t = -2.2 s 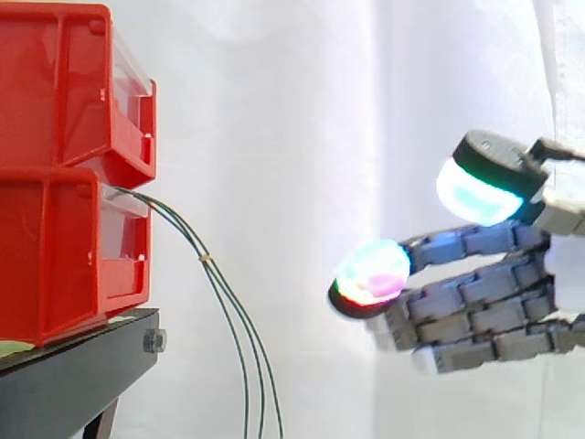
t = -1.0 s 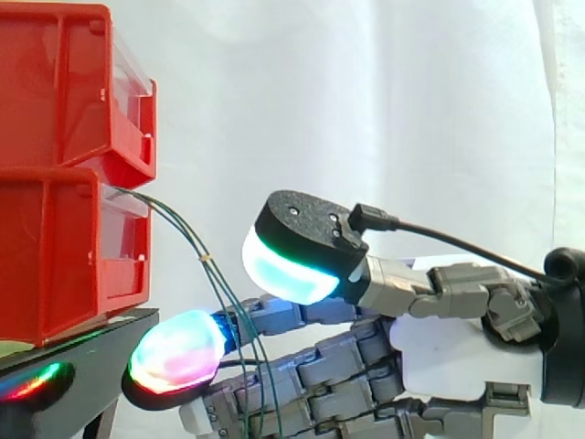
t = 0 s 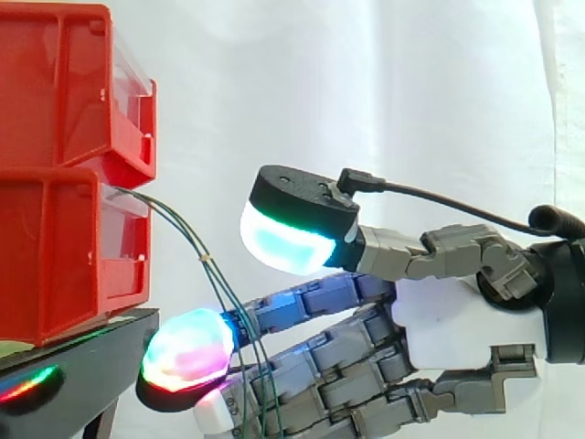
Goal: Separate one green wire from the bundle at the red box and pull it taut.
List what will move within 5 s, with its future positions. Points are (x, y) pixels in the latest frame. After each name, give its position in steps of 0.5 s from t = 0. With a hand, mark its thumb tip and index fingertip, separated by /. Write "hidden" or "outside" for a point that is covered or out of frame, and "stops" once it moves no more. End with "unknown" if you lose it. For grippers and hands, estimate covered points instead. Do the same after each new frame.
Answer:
thin green wire: (232, 294) (233, 294) (234, 294) (239, 290) (268, 270) (289, 247) (278, 256) (273, 262) (287, 252) (295, 247) (318, 230)
thin green wire: (229, 295) (229, 295) (230, 295) (236, 291) (264, 271) (284, 248) (275, 256) (271, 262) (281, 248) (290, 244) (312, 227)
thin green wire: (219, 296) (220, 296) (221, 296) (229, 291) (254, 269) (275, 246) (271, 255) (268, 261) (273, 245) (280, 238) (305, 224)
five-fingered robot hand: (256, 244)/(166, 344) (267, 214)/(181, 318) (253, 194)/(162, 292) (252, 197)/(156, 286) (260, 188)/(185, 262) (264, 173)/(221, 239) (275, 210)/(245, 269) (278, 219)/(243, 274) (272, 202)/(239, 246) (276, 198)/(253, 244) (306, 200)/(286, 233)

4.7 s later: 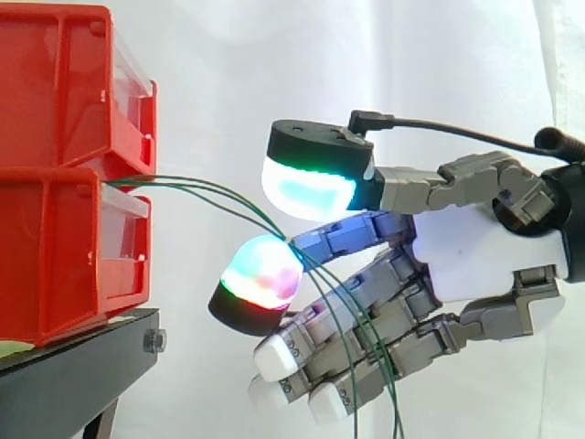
thin green wire: (296, 247) (333, 219) (354, 209) (358, 213) (360, 220) (370, 211) (385, 192) (401, 172) (408, 163) (410, 160) (411, 157)
thin green wire: (292, 246) (325, 215) (344, 204) (348, 206) (351, 214) (361, 208) (374, 188) (386, 169) (388, 157) (383, 151) (378, 146)
thin green wire: (283, 240) (319, 213) (341, 204) (341, 204) (278, 231) (238, 249) (236, 249) (235, 248) (228, 252) (218, 259) (210, 265)
five-fingered robot hand: (279, 198)/(261, 250) (324, 201)/(302, 222) (341, 193)/(329, 214) (349, 187)/(339, 219) (369, 208)/(349, 231) (386, 207)/(361, 225) (398, 182)/(372, 204) (410, 157)/(383, 183) (411, 145)/(388, 172) (405, 142)/(389, 169) (398, 138)/(391, 165)

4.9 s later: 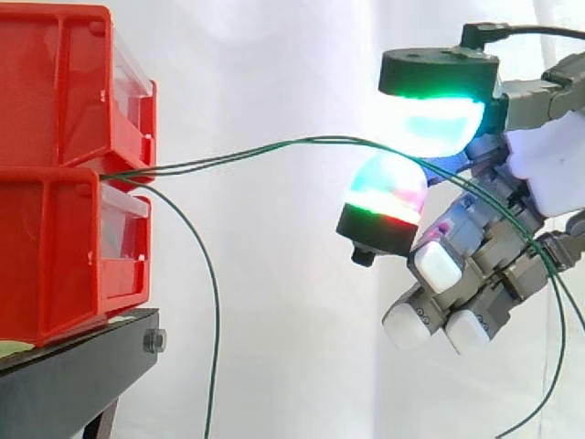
thin green wire: (410, 157) (412, 157) (414, 157) (413, 154) (409, 147) (394, 162) (371, 195) (376, 226) (382, 250) (388, 262) (393, 234)
thin green wire: (378, 146) (377, 146) (376, 145) (373, 142) (368, 136) (371, 159) (369, 199) (347, 219) (328, 235) (315, 246) (325, 232)
thin green wire: (210, 264) (208, 266) (206, 268) (205, 269) (204, 268) (202, 269) (206, 269) (213, 267) (221, 265) (230, 262) (219, 265)
five-fingered robot hand: (399, 139)/(390, 166) (394, 132)/(391, 164) (388, 125)/(392, 163) (388, 122)/(395, 161) (407, 132)/(403, 157) (418, 160)/(412, 181) (424, 208)/(417, 226) (414, 236)/(412, 250) (416, 259)/(417, 270) (438, 273)/(439, 283) (429, 239)/(425, 254)

